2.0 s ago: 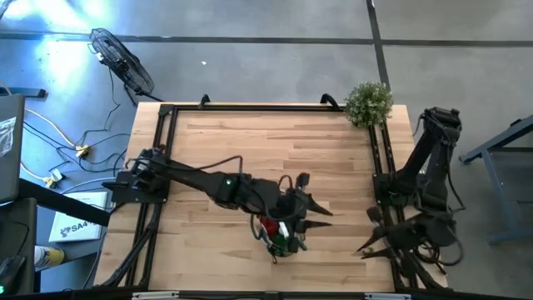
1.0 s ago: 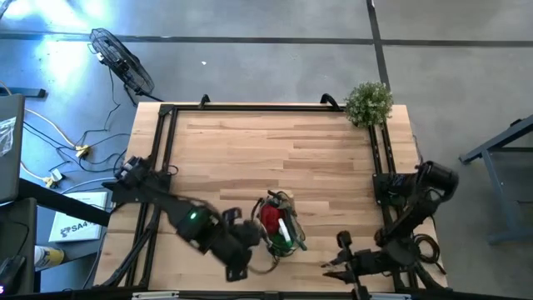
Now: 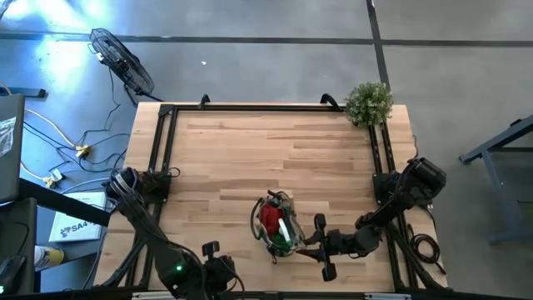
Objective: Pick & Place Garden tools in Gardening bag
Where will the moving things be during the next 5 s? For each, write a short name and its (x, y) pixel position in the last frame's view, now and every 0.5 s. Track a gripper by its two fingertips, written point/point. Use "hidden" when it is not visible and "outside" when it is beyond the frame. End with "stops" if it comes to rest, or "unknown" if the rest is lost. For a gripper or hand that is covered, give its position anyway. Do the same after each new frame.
green gardening bag: (279, 225) (277, 225) (276, 224) (275, 223) (274, 223) (274, 222) (273, 221) (271, 218) (269, 215) stops
small wooden-handled garden tool: (298, 243) (293, 241) (290, 238) (288, 235) (285, 232) (284, 231) (283, 229) (282, 227) stops
robot's left gripper: (231, 271)/(232, 278) (235, 267)/(236, 273) (236, 266)/(237, 273) stops
robot's right gripper: (296, 251)/(295, 247) (294, 248)/(293, 244) (287, 249)/(287, 245) (284, 242)/(284, 239) (282, 242)/(281, 238) (281, 241)/(281, 238) (282, 237)/(282, 234) (281, 235)/(281, 231) (277, 232)/(277, 228) stops

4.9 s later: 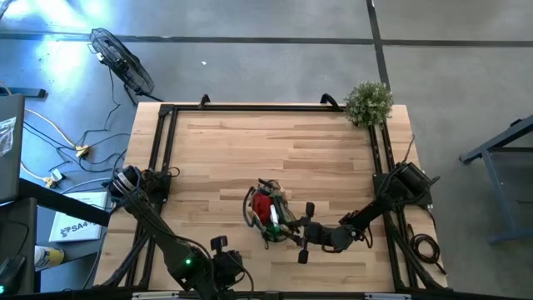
green gardening bag: (269, 212) (270, 212) (272, 213) (276, 215) (279, 216) (283, 217) (283, 217) (287, 218) (284, 217) stops
small wooden-handled garden tool: (281, 225) (281, 227) (284, 228) (290, 227) (296, 224) (303, 222) (302, 221) (305, 224) (302, 221) stops
robot's left gripper: (239, 265)/(240, 272) (240, 265)/(241, 272) (239, 265)/(240, 272) (240, 266)/(241, 273) (240, 267)/(241, 274) (241, 266)/(242, 273) (242, 268)/(243, 275) (242, 268)/(243, 275) (242, 268)/(243, 275) (250, 259)/(251, 266) (273, 224)/(273, 232)
robot's right gripper: (279, 232)/(280, 225) (279, 233)/(280, 227) (284, 234)/(285, 231) (293, 235)/(294, 231) (297, 228)/(298, 224) (304, 227)/(306, 224) (302, 227)/(303, 224) (307, 230)/(308, 227) (303, 224)/(304, 222) (297, 223)/(299, 221) (299, 228)/(301, 225)

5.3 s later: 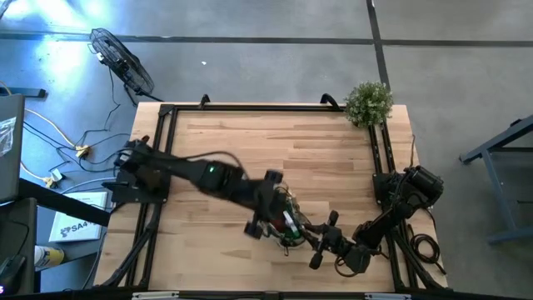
green gardening bag: (282, 217) (281, 217) (281, 217) (281, 217) (281, 217) (281, 218) (281, 220) (281, 225) (282, 228) stops
small wooden-handled garden tool: (298, 223) (297, 225) (297, 226) (297, 226) (297, 226) (297, 227) (297, 229) (297, 234) (300, 237) stops
robot's left gripper: (286, 210)/(284, 217) (290, 202)/(287, 208) (289, 216)/(286, 221) (294, 220)/(290, 225) (297, 223)/(293, 229) (295, 224)/(292, 228) (294, 227)/(294, 227) (295, 228)/(295, 228) (292, 230)/(292, 230) (293, 238)/(293, 238) (289, 244)/(289, 244)
robot's right gripper: (299, 230)/(300, 227) (297, 233)/(299, 229) (297, 233)/(298, 230) (296, 234)/(297, 230) (296, 235)/(297, 230) (296, 235)/(297, 230) (295, 237)/(297, 232) (298, 243)/(300, 238) (299, 251)/(302, 235) (313, 241)/(321, 225) (314, 241)/(322, 225)

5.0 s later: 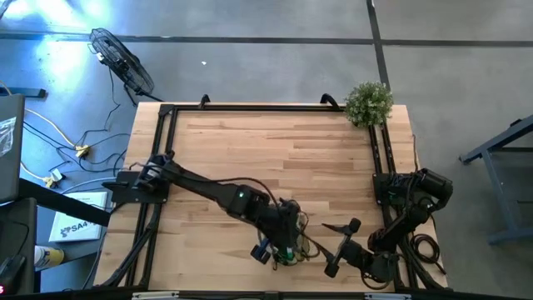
robot's left gripper: (289, 244)/(289, 244) (278, 240)/(278, 240) (279, 241)/(279, 241) (280, 242)/(280, 242) (282, 235)/(282, 235) (283, 232)/(283, 232) (282, 232)/(282, 232) (282, 234)/(282, 234) (283, 233)/(282, 233) (290, 228)/(289, 229) (294, 220)/(291, 232)
robot's right gripper: (314, 241)/(322, 225) (311, 238)/(320, 222) (311, 237)/(319, 222) (310, 241)/(317, 225) (310, 248)/(316, 230) (309, 257)/(311, 238) (295, 252)/(296, 236) (294, 246)/(294, 238) (294, 243)/(294, 239) (301, 243)/(301, 239) (304, 242)/(304, 239)

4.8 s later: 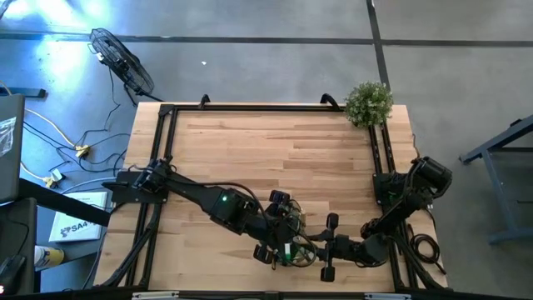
green gardening bag: (285, 232) (285, 232) (285, 232) (285, 232) (285, 232) (285, 231) (287, 226) (289, 221) (290, 219) stops
small wooden-handled garden tool: (305, 235) (317, 240) (324, 246) (320, 260) (312, 279) (304, 291) (300, 273) (298, 256) (301, 247) (305, 238) (307, 228)
robot's left gripper: (293, 223)/(291, 231) (294, 220)/(290, 233) (281, 216)/(279, 229) (274, 219)/(272, 232) (235, 246)/(234, 259) (247, 266)/(245, 280) (246, 267)/(244, 281) (247, 267)/(244, 281) (244, 266)/(241, 280) (243, 264)/(240, 277) (231, 277)/(228, 290)
robot's right gripper: (301, 244)/(301, 241) (316, 242)/(317, 239) (337, 253)/(338, 250) (334, 266)/(334, 262) outside (308, 298)/(307, 294) (302, 273)/(302, 270) (297, 259)/(299, 257) (309, 276)/(310, 272) (317, 253)/(318, 250) (307, 231)/(309, 228)

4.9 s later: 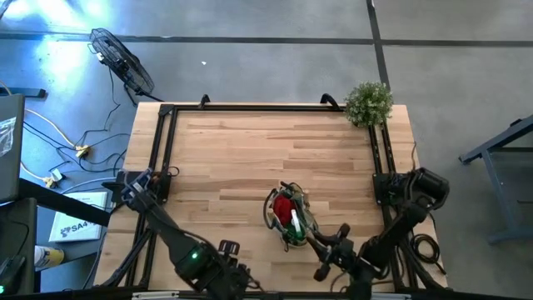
green gardening bag: (291, 215) (289, 214) (286, 213) (284, 212) (280, 211) (279, 211) (279, 211) (281, 211) (283, 210) stops
small wooden-handled garden tool: (307, 231) (305, 218) (300, 217) (296, 214) (291, 211) (288, 209) (288, 211) (293, 218) (302, 229) (311, 240) (320, 235)
robot's right gripper: (307, 235)/(309, 233) (304, 221)/(306, 219) (297, 218)/(299, 215) (294, 216)/(296, 214) (288, 214)/(290, 212) (283, 215)/(287, 210) (285, 220)/(288, 215) (285, 223)/(286, 220) (290, 227)/(292, 223) (319, 245)/(320, 242) (335, 260)/(335, 257)

